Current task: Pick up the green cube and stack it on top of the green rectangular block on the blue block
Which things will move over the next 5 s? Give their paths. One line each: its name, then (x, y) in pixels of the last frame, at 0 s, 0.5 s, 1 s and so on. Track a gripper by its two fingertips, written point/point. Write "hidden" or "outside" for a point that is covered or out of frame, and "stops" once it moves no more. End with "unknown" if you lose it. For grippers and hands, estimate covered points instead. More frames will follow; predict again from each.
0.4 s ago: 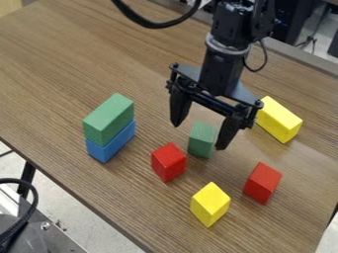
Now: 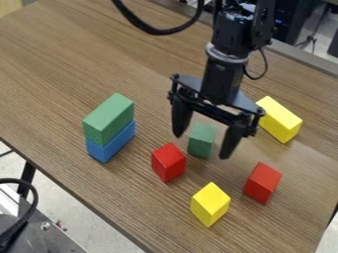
green cube: (202, 139) (200, 139) (198, 139) (197, 138) (184, 133) (163, 110) (138, 92) (122, 73) (126, 73) (123, 82) (112, 87)
black robot gripper: (178, 136)/(223, 158) (175, 137)/(220, 156) (173, 137)/(217, 154) (175, 139)/(213, 151) (167, 137)/(199, 145) (145, 117)/(180, 124) (118, 101)/(156, 105) (103, 84)/(141, 85) (108, 82)/(144, 85) (105, 91)/(140, 92) (95, 95)/(129, 93)

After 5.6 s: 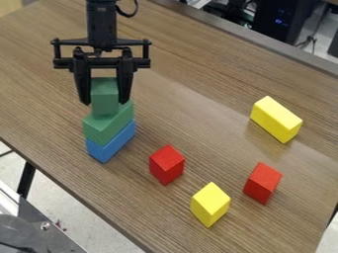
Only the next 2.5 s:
black robot gripper: (87, 104)/(123, 104) (88, 102)/(130, 103) (90, 101)/(138, 103) (88, 91)/(139, 94) (89, 82)/(143, 88) (97, 83)/(153, 91)

